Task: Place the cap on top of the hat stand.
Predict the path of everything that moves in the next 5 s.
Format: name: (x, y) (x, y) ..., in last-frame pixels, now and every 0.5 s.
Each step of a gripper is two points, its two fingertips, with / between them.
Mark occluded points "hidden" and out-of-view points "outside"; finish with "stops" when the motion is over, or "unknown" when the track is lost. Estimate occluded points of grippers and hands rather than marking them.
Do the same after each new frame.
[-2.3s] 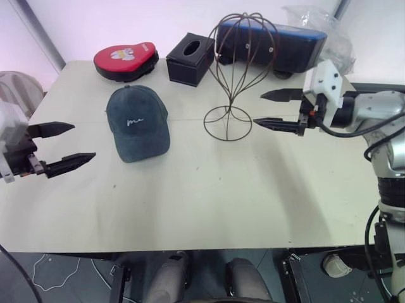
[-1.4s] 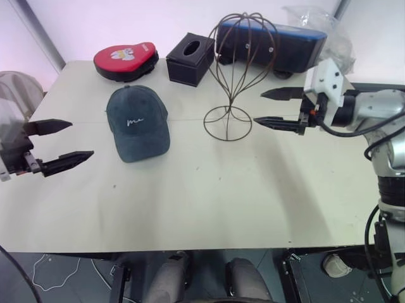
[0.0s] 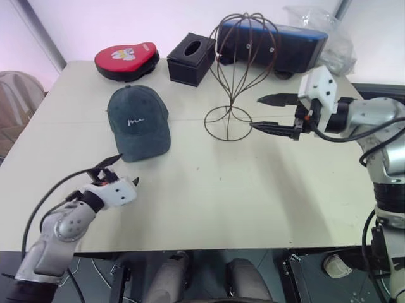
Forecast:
dark teal baseball cap: (139, 124) (139, 124) (139, 124) (139, 124) (139, 124) (139, 124) (139, 124) (139, 124) (139, 124) (139, 124) (143, 115)
left gripper: (123, 154)/(139, 177) (121, 151)/(136, 173) (117, 143)/(131, 166) (113, 139)/(128, 162) (113, 140)/(129, 162) (113, 140)/(130, 162) (114, 140)/(133, 161) (119, 140)/(138, 160) (124, 140)/(141, 159) (128, 140)/(143, 158) (132, 137)/(141, 149)

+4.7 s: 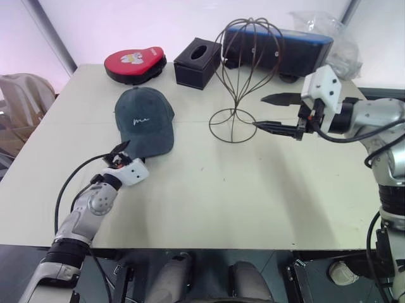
dark teal baseball cap: (139, 124) (143, 106) (143, 85) (142, 64) (171, 25) (197, 1) (197, 0) (234, 0) (240, 1) (245, 9) (256, 21)
wire hat stand: (240, 76) (240, 76) (240, 76) (240, 76) (240, 76) (248, 72) (242, 75) stops
left gripper: (130, 140)/(144, 157) (130, 130)/(139, 141) (127, 112)/(132, 121) (123, 95)/(126, 101) (144, 51)/(147, 58) (170, 19)/(173, 27) (172, 7)/(175, 15) (209, 4)/(212, 12) (213, 6)/(216, 14) (215, 30)/(218, 40) (226, 45)/(228, 54)
right gripper: (260, 100)/(252, 123) (260, 99)/(252, 122) (261, 98)/(253, 121) (261, 96)/(253, 120) (285, 67)/(274, 93) (321, 45)/(302, 73) (317, 49)/(299, 74) (317, 56)/(300, 81) (289, 64)/(277, 87) (279, 70)/(267, 92) (304, 59)/(291, 83)

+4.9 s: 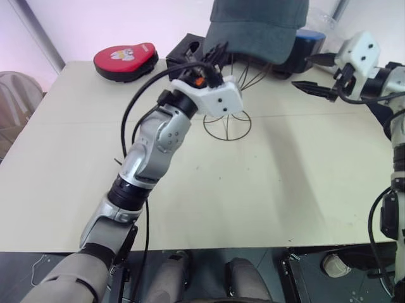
dark teal baseball cap: (257, 20) (253, 26) (250, 33) (250, 40) (250, 48) (239, 63) (242, 65) (241, 59) stops
left gripper: (227, 43)/(229, 52) (224, 54)/(226, 62) (221, 65)/(223, 73) (223, 72)/(225, 80) (224, 79)/(226, 86) (220, 72)/(232, 104) (202, 94)/(223, 129) (144, 76)/(170, 97) (141, 81)/(162, 100) (145, 86)/(162, 102) (153, 84)/(168, 98)
right gripper: (305, 59)/(291, 83) (302, 59)/(289, 83) (298, 59)/(287, 83) (304, 54)/(293, 78) (316, 45)/(304, 71) (314, 47)/(302, 73) (313, 49)/(301, 74) (312, 54)/(301, 78) (304, 70)/(293, 93) (302, 78)/(291, 101) (290, 95)/(277, 109)

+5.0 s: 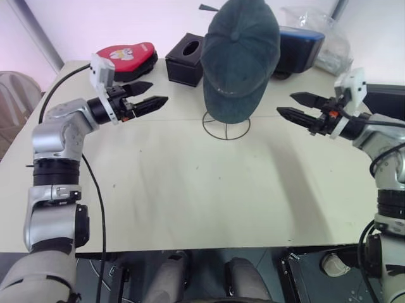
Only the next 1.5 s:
left gripper: (153, 84)/(168, 98) (142, 88)/(158, 102) (139, 93)/(155, 107) (134, 92)/(150, 109)
right gripper: (290, 95)/(277, 109) (271, 95)/(260, 105) (262, 96)/(250, 105) (275, 90)/(263, 107)

